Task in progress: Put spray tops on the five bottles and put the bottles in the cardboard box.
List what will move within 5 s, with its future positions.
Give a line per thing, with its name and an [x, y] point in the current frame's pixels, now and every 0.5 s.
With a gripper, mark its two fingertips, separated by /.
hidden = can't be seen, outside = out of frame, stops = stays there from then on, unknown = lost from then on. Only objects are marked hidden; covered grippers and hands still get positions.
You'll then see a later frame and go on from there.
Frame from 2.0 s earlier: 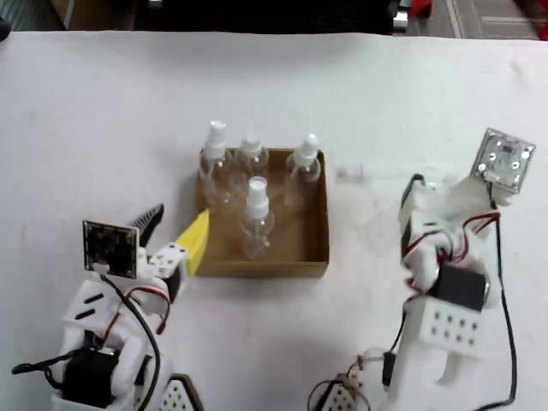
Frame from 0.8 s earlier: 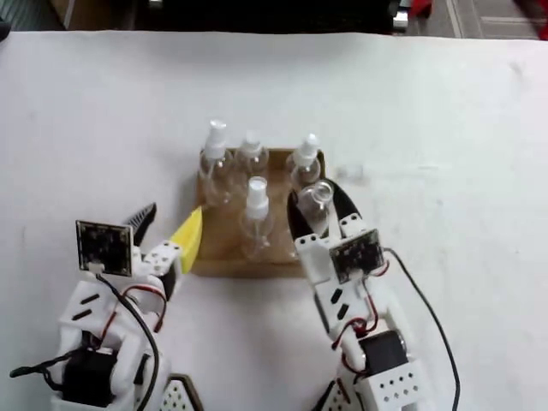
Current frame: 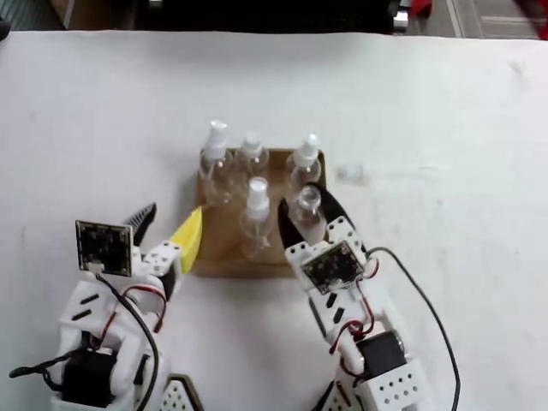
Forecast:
clear plastic bottle: [306, 223] [306, 226] [307, 228] [309, 238] stops
left gripper: [155, 203]/[201, 206] [155, 203]/[201, 206] [155, 203]/[201, 206] [155, 203]/[201, 206] [155, 203]/[201, 206] [153, 202]/[199, 206] [150, 202]/[196, 205] [134, 197]/[180, 198] [128, 196]/[172, 194] [128, 195]/[172, 193] [136, 196]/[181, 196]
right gripper: [283, 199]/[312, 182] [284, 201]/[312, 184] [285, 204]/[314, 185] [282, 215]/[319, 189] [290, 207]/[332, 181] [341, 188]/[380, 167] [401, 167]/[436, 153] [394, 170]/[418, 149] [366, 181]/[382, 159] [360, 178]/[370, 160] [360, 175]/[366, 162]

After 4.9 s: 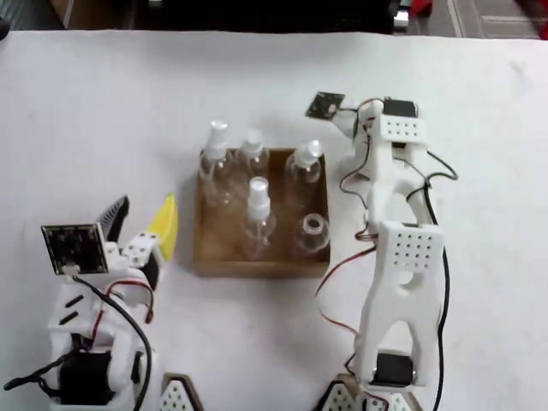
white spray top with tube: [356, 170] [358, 168] [409, 111] [496, 36] [370, 118] [335, 129] [308, 137] [312, 140] [318, 144] [314, 159] [311, 174]
left gripper: [128, 195]/[172, 193] [170, 199]/[216, 206] [212, 214]/[254, 232] [207, 212]/[250, 231] [189, 208]/[232, 222] [184, 207]/[227, 218] [179, 205]/[223, 216] stops
right gripper: [360, 176]/[366, 163] [360, 175]/[366, 161] [411, 118]/[423, 107] [473, 48]/[509, 48] [348, 120]/[382, 119] [314, 125]/[346, 124] [288, 127]/[319, 126] [293, 128]/[323, 128] [299, 131]/[332, 129] [295, 147]/[325, 146] [294, 167]/[322, 165]

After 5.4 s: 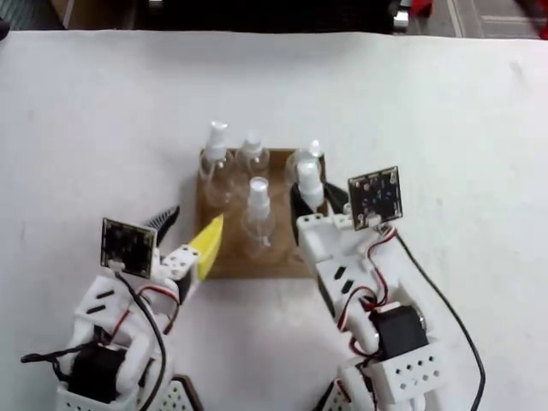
white spray top with tube: [310, 187] [313, 200] [316, 212] stops
right gripper: [295, 184]/[322, 182] [308, 183]/[331, 178] [321, 183]/[340, 175] [321, 178]/[343, 169] [318, 172]/[344, 162] [314, 166]/[345, 155] [307, 160]/[339, 151] [311, 157]/[341, 150] [315, 161]/[345, 154] [308, 162]/[330, 154] [302, 157]/[318, 149]

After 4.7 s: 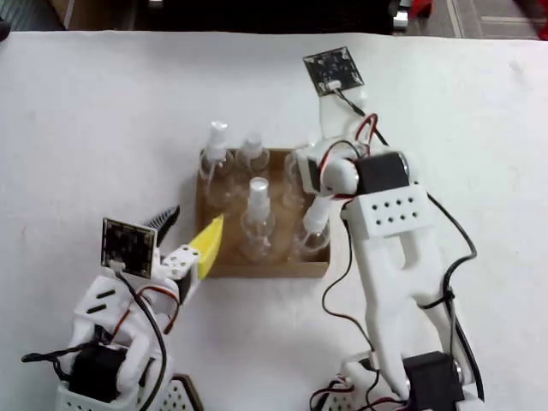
left gripper: [179, 205]/[223, 215] [179, 205]/[223, 215] [119, 207]/[148, 213] [59, 209]/[73, 211] [23, 234]/[30, 235] [2, 276]/[9, 277] [68, 254]/[76, 257] [113, 223]/[120, 225] [137, 238]/[145, 241] [146, 271]/[154, 273] [147, 278]/[155, 280]
right gripper: [304, 160]/[320, 152] [301, 155]/[317, 147] [346, 151]/[360, 147] [391, 148]/[403, 147] outside outside [459, 372]/[474, 370] [392, 250]/[402, 250] [363, 241]/[372, 242] [351, 275]/[360, 273] [392, 289]/[401, 291]

